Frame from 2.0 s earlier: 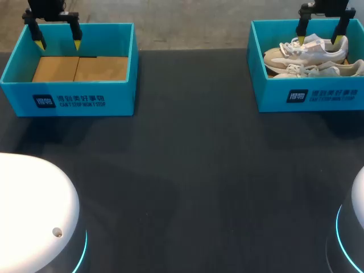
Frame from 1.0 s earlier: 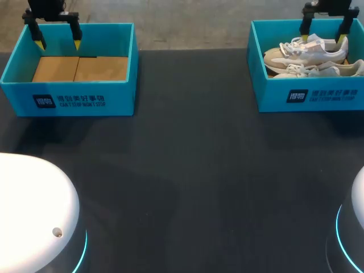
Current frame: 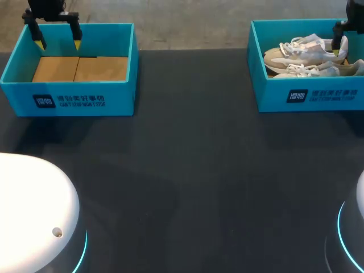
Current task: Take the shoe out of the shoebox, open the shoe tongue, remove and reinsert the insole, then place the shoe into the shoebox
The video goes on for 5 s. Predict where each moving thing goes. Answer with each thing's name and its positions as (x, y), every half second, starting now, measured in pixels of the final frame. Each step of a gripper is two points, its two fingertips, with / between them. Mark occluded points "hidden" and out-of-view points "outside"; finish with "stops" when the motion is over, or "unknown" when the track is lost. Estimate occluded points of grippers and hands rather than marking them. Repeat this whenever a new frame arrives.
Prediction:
white sneaker: (319, 78) (319, 78) (319, 78) (319, 78) (319, 78) (319, 78) (318, 76) (317, 75) (320, 65) (323, 54) (326, 42)
robot's right gripper: (338, 56)/outside (338, 56)/outside (346, 57)/outside (351, 62)/outside (352, 69)/outside (351, 74)/outside (350, 81)/(363, 80) (356, 81)/(361, 80) outside outside outside

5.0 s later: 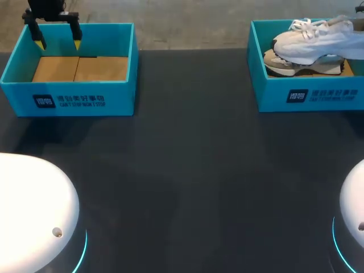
white sneaker: (326, 42) (326, 40) (324, 42) (315, 53) (296, 65) (276, 80) (255, 101) (238, 115) (221, 127) (205, 139) (197, 142)
robot's right gripper: outside outside outside outside (349, 63)/(354, 62) (330, 75)/(335, 74) (312, 95)/(317, 94) (289, 119)/(295, 118) (275, 132)/(280, 131) (263, 137)/(268, 136) (261, 136)/(266, 135)

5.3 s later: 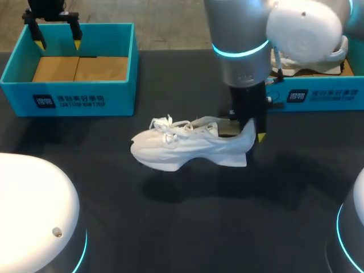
white sneaker: (194, 143) (192, 157) (193, 169) stops
robot's right gripper: (252, 141)/(257, 141) (249, 154)/(253, 153) (245, 162)/(250, 162) (245, 167)/(249, 166) (234, 167)/(252, 164) (219, 157)/(249, 146) (216, 155)/(241, 137) (217, 155)/(242, 137) (220, 160)/(233, 135) (235, 160)/(234, 131) (244, 164)/(241, 136)

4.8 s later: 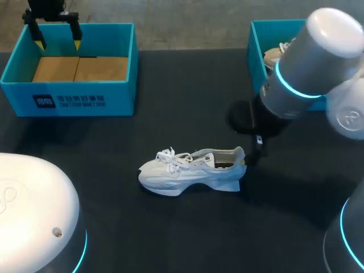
robot's right gripper: (244, 163)/(240, 135) (245, 165)/(242, 136) (246, 163)/(243, 135) (253, 167)/(250, 139) (261, 178)/(255, 150) (266, 172)/(263, 146) (266, 173)/(264, 147) (265, 175)/(263, 149) (255, 178)/(255, 153) (243, 178)/(244, 153) (233, 181)/(232, 156)

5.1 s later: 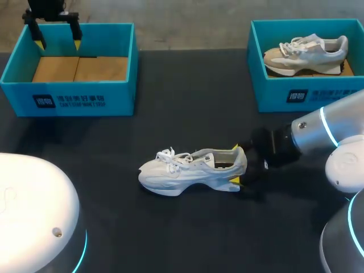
robot's left gripper: (47, 48)/(76, 47) (47, 48)/(76, 47) (47, 48)/(76, 47) (47, 48)/(76, 47) (47, 48)/(76, 47) (47, 48)/(76, 47) (67, 64)/(97, 64) (76, 79)/(107, 76) (82, 96)/(112, 91) (102, 110)/(132, 108) (114, 106)/(144, 106)
robot's right gripper: (231, 182)/(231, 157) (227, 184)/(226, 160) (227, 185)/(227, 164) stops

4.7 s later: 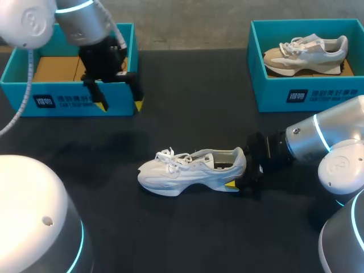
robot's left gripper: (110, 109)/(139, 108) (114, 106)/(144, 106) (112, 106)/(142, 107) (133, 116)/(162, 119) (163, 126)/(191, 130) (179, 135)/(207, 142) (187, 143)/(216, 150) (191, 149)/(219, 157) (186, 154)/(214, 164) (177, 153)/(206, 162) (170, 151)/(200, 159)

